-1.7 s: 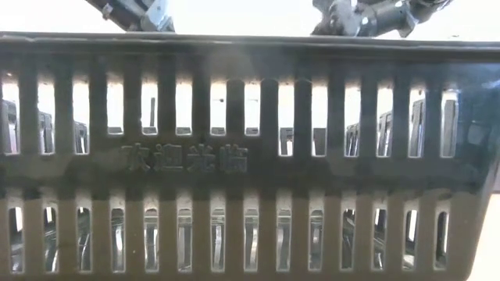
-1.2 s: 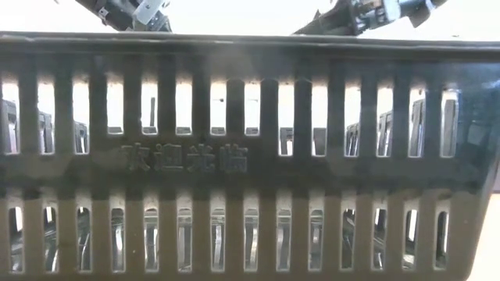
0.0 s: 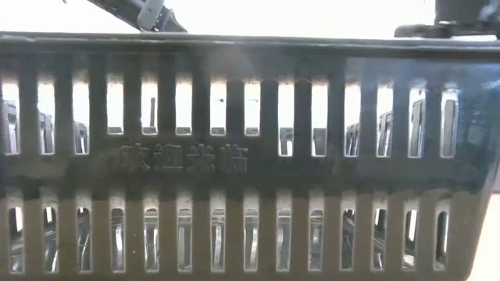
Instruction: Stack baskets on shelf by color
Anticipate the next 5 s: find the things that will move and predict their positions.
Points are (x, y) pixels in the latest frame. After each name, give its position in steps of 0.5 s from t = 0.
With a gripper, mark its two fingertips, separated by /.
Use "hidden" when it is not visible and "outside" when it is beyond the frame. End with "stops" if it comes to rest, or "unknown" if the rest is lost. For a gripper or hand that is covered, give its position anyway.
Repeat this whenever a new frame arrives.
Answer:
left gripper: (215, 66)/(203, 74) (212, 66)/(200, 74) (211, 66)/(199, 74) (211, 66)/(199, 74) (211, 66)/(199, 74) (209, 66)/(197, 74) (207, 66)/(195, 74) (207, 66)/(195, 74) (207, 66)/(195, 74) (196, 67)/(184, 75) (180, 63)/(168, 71)
right gripper: (434, 82)/(457, 82) (461, 85)/(485, 85) (473, 86)/(496, 86) (452, 91)/(475, 91) (434, 98)/(458, 98) (430, 94)/(453, 94) (433, 83)/(456, 83) (439, 72)/(462, 72) (444, 61)/(468, 61) (383, 10)/(390, 11) (246, 39)/(253, 39)

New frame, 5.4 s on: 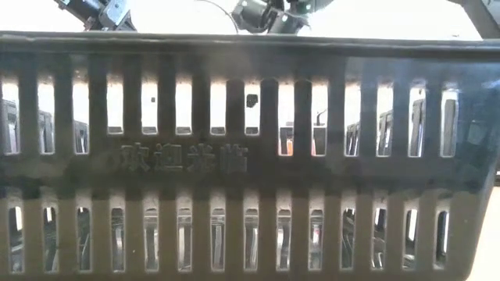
left gripper: (164, 66)/(152, 74) (164, 66)/(152, 74) (164, 66)/(152, 74) (164, 66)/(152, 74) (164, 66)/(152, 74) (164, 66)/(152, 74) (164, 66)/(153, 74) (166, 66)/(154, 74) (164, 66)/(152, 74) (137, 66)/(125, 74) (170, 64)/(159, 72)
right gripper: (250, 105)/(267, 105) (260, 105)/(274, 105) (270, 105)/(281, 106) (270, 117)/(281, 118) (270, 122)/(280, 124) (270, 104)/(286, 105) (270, 85)/(292, 85) (270, 118)/(286, 120) (270, 125)/(284, 127) (297, 78)/(312, 78) (262, 45)/(272, 47)

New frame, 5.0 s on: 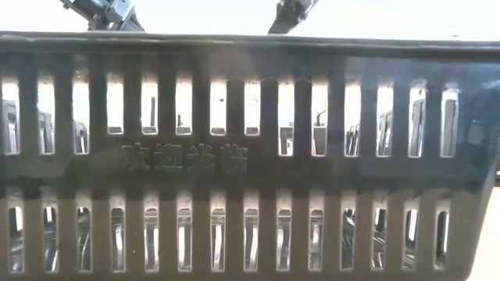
left gripper: (170, 64)/(159, 72) (169, 65)/(157, 73) (167, 66)/(155, 74) (166, 66)/(155, 74) (166, 66)/(155, 74) (165, 67)/(153, 75) (162, 69)/(150, 76) (149, 70)/(137, 78) (135, 72)/(124, 79) stops
right gripper: (262, 45)/(272, 47) (264, 69)/(276, 70) (266, 92)/(280, 94) (267, 101)/(281, 103) (267, 100)/(280, 101) (266, 96)/(279, 96) (264, 90)/(277, 90) (194, 106)/(217, 107) (123, 123)/(157, 125) (137, 125)/(163, 132) (163, 116)/(197, 126)

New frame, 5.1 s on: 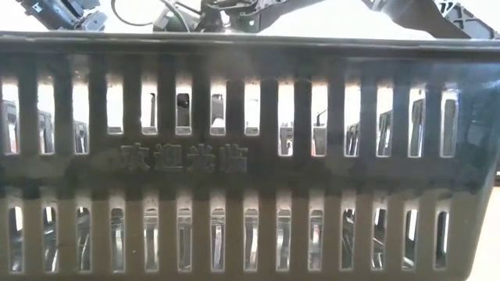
right gripper: (168, 113)/(205, 125) (199, 74)/(230, 78) (244, 66)/(262, 67) (263, 80)/(276, 81) (264, 92)/(277, 94) (265, 95)/(278, 96) (267, 99)/(279, 99) (263, 109)/(280, 106) (257, 113)/(278, 105) (257, 111)/(278, 105) (258, 109)/(278, 105)

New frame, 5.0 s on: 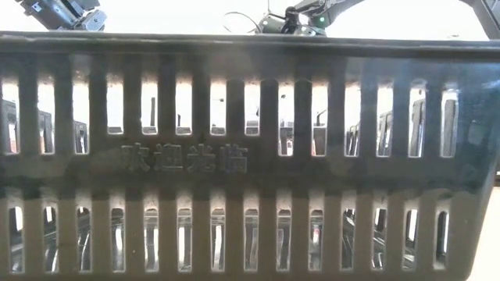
black slotted basket: (242, 159) (242, 159) (242, 159) (242, 159) (242, 159) (242, 159) (226, 132) (200, 86) (173, 41) (186, 60) (188, 105)
left gripper: (133, 72)/(121, 80) (133, 72)/(121, 80) (132, 72)/(120, 80) (130, 74)/(118, 81) (141, 65)/(129, 73) (159, 38)/(148, 40) (159, 23)/(150, 24) (148, 20)/(139, 25) (137, 17)/(129, 27) (137, 11)/(128, 19) (138, 12)/(128, 19)
right gripper: (258, 109)/(278, 105) (259, 106)/(278, 104) (264, 91)/(283, 91) (262, 73)/(296, 73) outside (316, 59)/(336, 51) (291, 55)/(308, 51) (248, 49)/(262, 51) (205, 43)/(216, 51) (197, 67)/(205, 72) (194, 109)/(202, 114)

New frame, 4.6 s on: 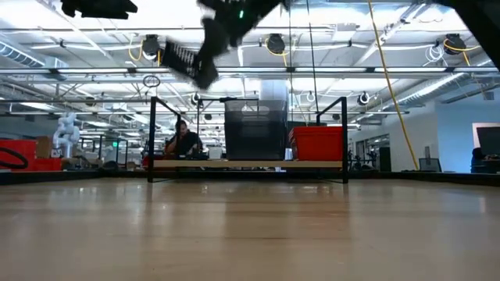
black slotted basket: (189, 64) (188, 116) (190, 134) (190, 140) (191, 140) (191, 147) stops
right gripper: (195, 72)/(203, 76) (194, 119)/(202, 123) (195, 136)/(203, 140) (194, 141)/(202, 145) (192, 140)/(200, 144) (187, 139)/(196, 140) (185, 140)/(199, 141) (182, 143)/(205, 145) (179, 145)/(210, 149) (177, 143)/(214, 149) (179, 127)/(213, 137)

